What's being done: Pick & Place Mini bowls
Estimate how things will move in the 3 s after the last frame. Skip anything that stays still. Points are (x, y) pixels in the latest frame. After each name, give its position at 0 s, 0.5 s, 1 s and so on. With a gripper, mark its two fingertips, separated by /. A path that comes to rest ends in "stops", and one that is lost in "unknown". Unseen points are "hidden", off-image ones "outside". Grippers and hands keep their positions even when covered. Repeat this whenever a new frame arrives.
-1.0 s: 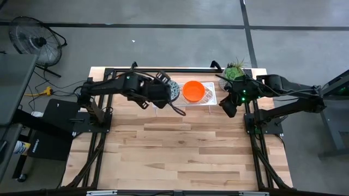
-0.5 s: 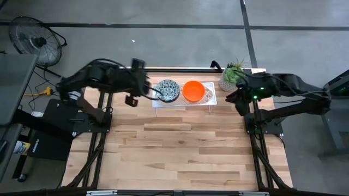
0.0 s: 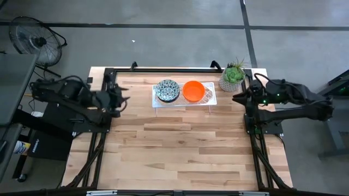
robot's left gripper: (129, 87)/(130, 94) (124, 92)/(126, 97) (130, 104)/(131, 111) (132, 113)/(131, 119) (136, 113)/(136, 119) (136, 109)/(137, 115) (136, 109)/(137, 115)
robot's right gripper: (232, 99)/(232, 97) (227, 91)/(228, 90) (220, 94)/(220, 92) (213, 99)/(213, 97) (213, 102)/(213, 100) (212, 107)/(212, 105) (211, 108)/(211, 106)

